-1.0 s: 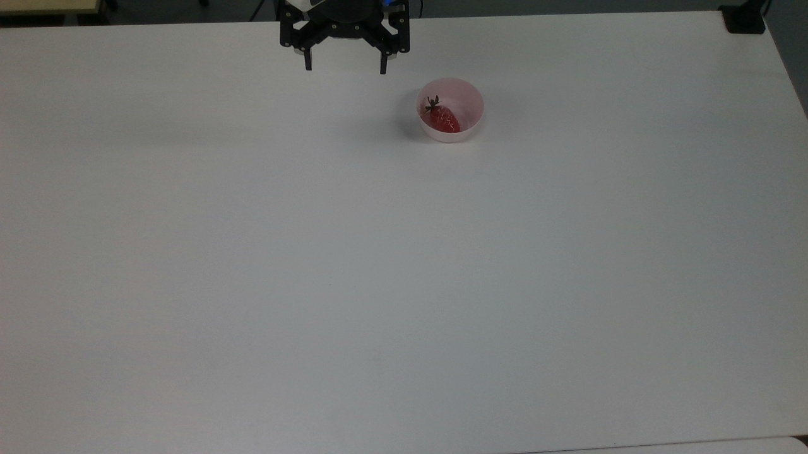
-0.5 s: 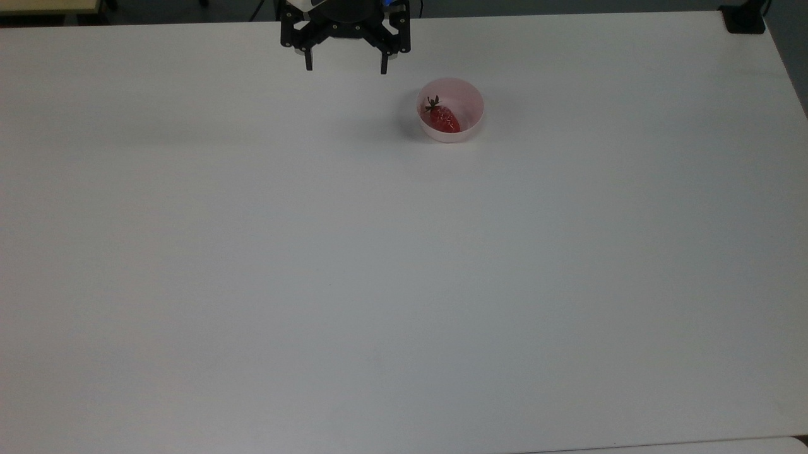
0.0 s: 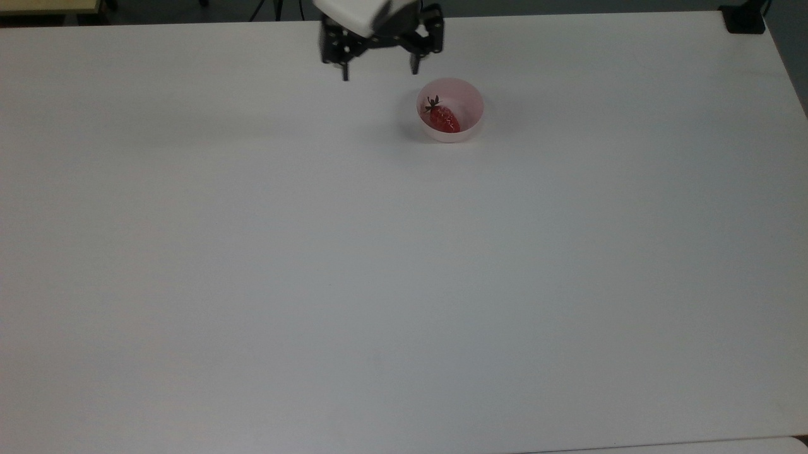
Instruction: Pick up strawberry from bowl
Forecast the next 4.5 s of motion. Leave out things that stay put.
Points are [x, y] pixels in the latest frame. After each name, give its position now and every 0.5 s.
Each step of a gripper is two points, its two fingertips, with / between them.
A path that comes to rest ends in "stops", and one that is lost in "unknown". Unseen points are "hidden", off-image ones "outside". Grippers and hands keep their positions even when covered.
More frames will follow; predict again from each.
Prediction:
red strawberry: [442, 117] [442, 117] [442, 117] [446, 119] [448, 119] [450, 119] [413, 105] [266, 169] [227, 190] [219, 195]
gripper: [345, 75]/[408, 69] [417, 100]/[461, 83] [426, 118]/[462, 101] [427, 123]/[458, 107] [433, 121]/[449, 112] [436, 121]/[452, 111] [394, 105]/[415, 95] [247, 173]/[272, 169] [206, 195]/[235, 192] [191, 155]/[253, 162]

